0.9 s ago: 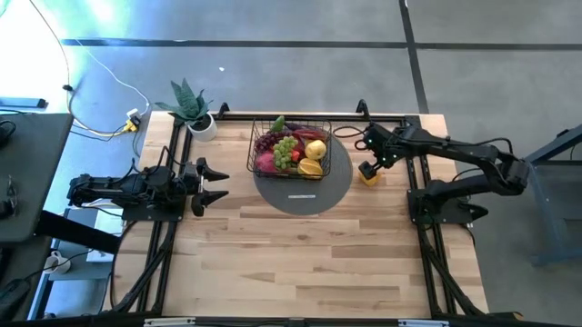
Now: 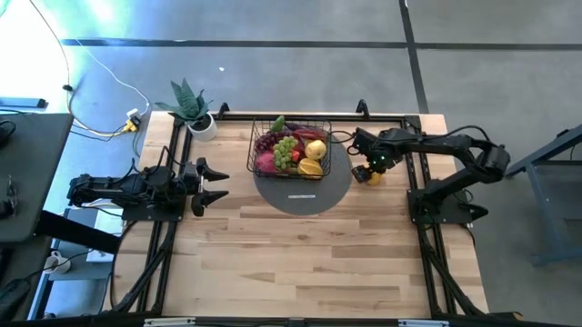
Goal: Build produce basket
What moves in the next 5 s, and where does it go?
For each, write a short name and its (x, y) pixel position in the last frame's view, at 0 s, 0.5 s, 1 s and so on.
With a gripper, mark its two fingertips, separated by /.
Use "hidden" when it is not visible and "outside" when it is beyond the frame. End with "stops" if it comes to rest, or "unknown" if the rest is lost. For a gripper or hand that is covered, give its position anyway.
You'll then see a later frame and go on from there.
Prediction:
yellow bell pepper: (371, 175) (362, 163) (345, 150) (330, 144) (315, 140) (314, 146) (313, 153) (315, 159) stops
robot's right gripper: (364, 177)/(377, 171) (354, 166)/(366, 162) (337, 152)/(349, 149) (321, 137)/(333, 130) (307, 145)/(320, 136) (300, 156)/(313, 147) (300, 160)/(313, 151) (298, 160)/(315, 149) (306, 147)/(324, 133) (341, 169)/(347, 146) (367, 181)/(370, 157)

